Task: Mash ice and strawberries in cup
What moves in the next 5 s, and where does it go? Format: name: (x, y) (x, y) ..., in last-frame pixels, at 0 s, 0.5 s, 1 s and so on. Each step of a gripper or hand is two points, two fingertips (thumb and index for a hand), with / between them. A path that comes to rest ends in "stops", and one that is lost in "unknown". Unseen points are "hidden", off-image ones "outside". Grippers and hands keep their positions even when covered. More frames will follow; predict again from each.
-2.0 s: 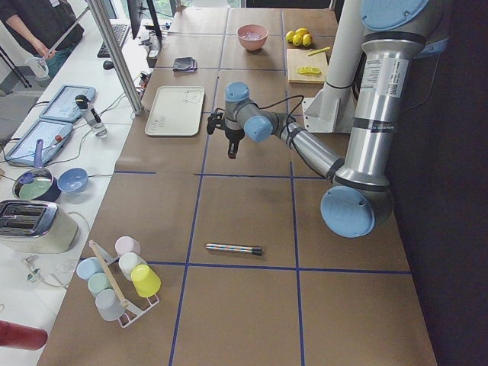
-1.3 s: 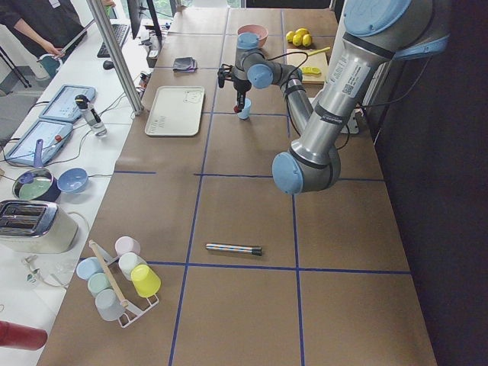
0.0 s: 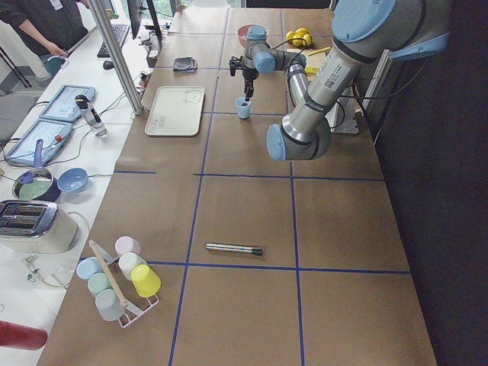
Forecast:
steel muddler with black tip: (234, 249) (234, 249) (234, 249) (234, 249) (234, 249) (234, 249) (234, 249) (234, 249) (234, 249) (234, 249) (227, 220)
human hand on the left: (65, 51)/(67, 56) (63, 50)/(66, 55) (65, 26)/(69, 30) (66, 6)/(71, 11) (62, 20)/(66, 25) (58, 25)/(62, 32) (56, 24)/(60, 31) outside outside outside (79, 13)/(81, 20)
robot's left gripper: (247, 100)/(246, 94) (245, 107)/(245, 95) (229, 137)/(233, 124) (214, 189)/(222, 172) (216, 227)/(224, 206) (213, 251)/(220, 229) (213, 259)/(219, 237) (214, 257)/(219, 236) (217, 257)/(223, 236) (219, 254)/(222, 241) (218, 240)/(220, 233)

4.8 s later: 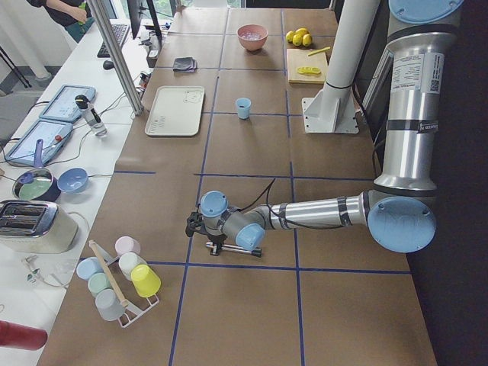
steel muddler with black tip: (234, 249) (219, 190) (204, 131) (197, 83) (223, 77) (233, 74) (239, 74) (243, 82) (246, 87) (247, 92) (246, 98)
human hand on the left: (84, 12)/(86, 20) (74, 14)/(74, 21) (63, 15)/(63, 21) (54, 18)/(52, 24) (50, 26)/(47, 33) (51, 27)/(47, 34) (53, 26)/(49, 32) (53, 25)/(50, 31) (53, 27)/(49, 33) (54, 29)/(49, 34) (54, 31)/(50, 37)
robot's left gripper: (220, 250)/(221, 244) (210, 212)/(213, 207) (190, 143)/(196, 139) (198, 97)/(204, 95) (220, 67)/(226, 66) (235, 54)/(241, 54) (237, 63)/(242, 63) (241, 74)/(246, 74) (246, 81)/(251, 80) (240, 72)/(245, 71) (227, 62)/(233, 60)

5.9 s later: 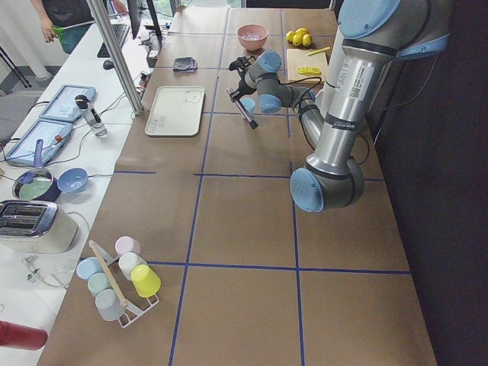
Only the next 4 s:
steel muddler with black tip: (242, 108) (243, 147) (244, 187) (243, 220) (241, 242) (241, 246) stops
human hand on the left: (56, 35)/(53, 42) (60, 32)/(56, 39) (64, 30)/(59, 36) (54, 25)/(51, 33) (44, 25)/(42, 33) (40, 33)/(40, 40) (37, 39)/(39, 45) (47, 35)/(49, 41) (52, 33)/(54, 39)
human hand on the right: (119, 10)/(124, 15) (116, 12)/(119, 17) (112, 13)/(115, 18) (108, 15)/(111, 20) (106, 16)/(109, 21) outside outside outside outside
robot's left gripper: (232, 98)/(237, 96) (230, 147)/(233, 143) (230, 194)/(232, 190) (226, 232)/(227, 227) (227, 247)/(228, 241) (225, 251)/(227, 242) (218, 246)/(224, 224) (223, 263)/(228, 236) (226, 265)/(231, 237)

